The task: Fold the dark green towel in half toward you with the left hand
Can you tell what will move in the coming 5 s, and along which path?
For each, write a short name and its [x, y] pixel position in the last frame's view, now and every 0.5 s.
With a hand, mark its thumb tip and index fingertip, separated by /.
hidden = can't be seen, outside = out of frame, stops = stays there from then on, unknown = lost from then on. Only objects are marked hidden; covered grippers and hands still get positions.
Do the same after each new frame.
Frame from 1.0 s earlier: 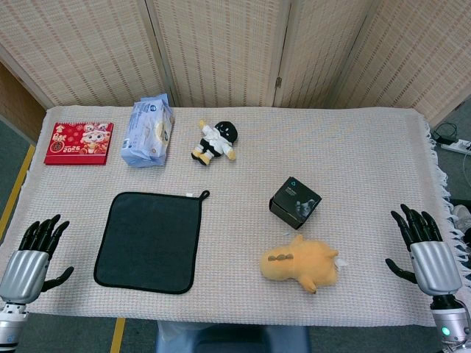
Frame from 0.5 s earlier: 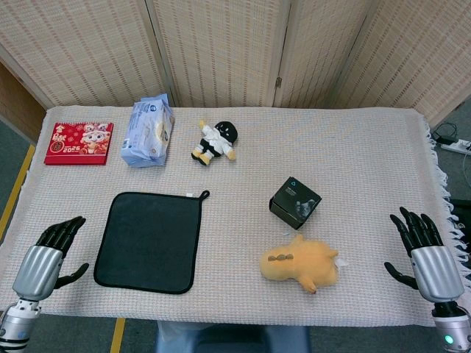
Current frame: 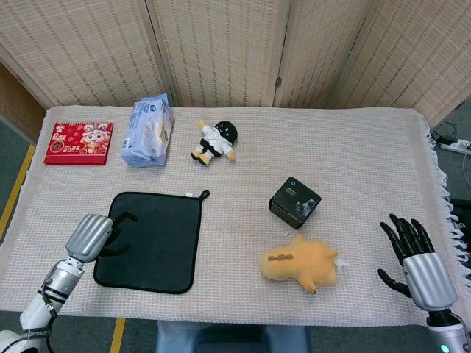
dark green and yellow towel: [149, 242] [149, 242] [149, 242] [149, 242] [149, 242] [149, 242] [150, 243] [152, 243] [151, 248] [149, 257] [148, 263]
left robot hand: [130, 245]/[137, 219] [143, 214]/[149, 193] [146, 204]/[151, 185] [152, 203]/[156, 187] [155, 200]/[158, 190] [156, 198]/[158, 193] [157, 199]/[158, 196] [160, 201]/[160, 197] [154, 220]/[156, 216] [149, 247]/[151, 243] [144, 266]/[146, 262]
right robot hand: [378, 271]/[381, 223] [380, 270]/[384, 222] [382, 268]/[387, 220] [385, 268]/[391, 218] [389, 267]/[396, 218] [391, 267]/[398, 218] [392, 267]/[399, 218] [389, 270]/[395, 221] [382, 275]/[388, 226] [378, 281]/[382, 233] [375, 285]/[377, 237]

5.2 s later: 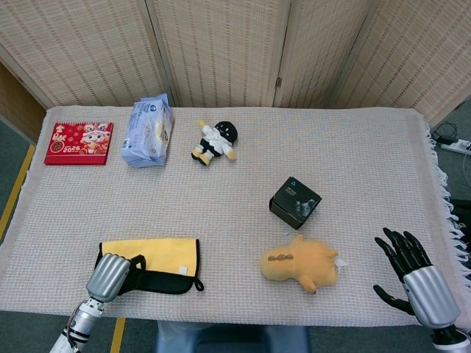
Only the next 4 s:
left robot hand: [142, 273]/[144, 268] [135, 284]/[139, 278] [127, 292]/[135, 269] [109, 289]/[121, 261] [102, 282]/[116, 256] [101, 281]/[114, 254] [95, 281]/[107, 255] [88, 275]/[99, 249] [85, 269]/[96, 241]
right robot hand: [374, 286]/[375, 238] [372, 287]/[372, 239] [371, 286]/[372, 238] [370, 286]/[370, 238] [369, 285]/[368, 237] stops

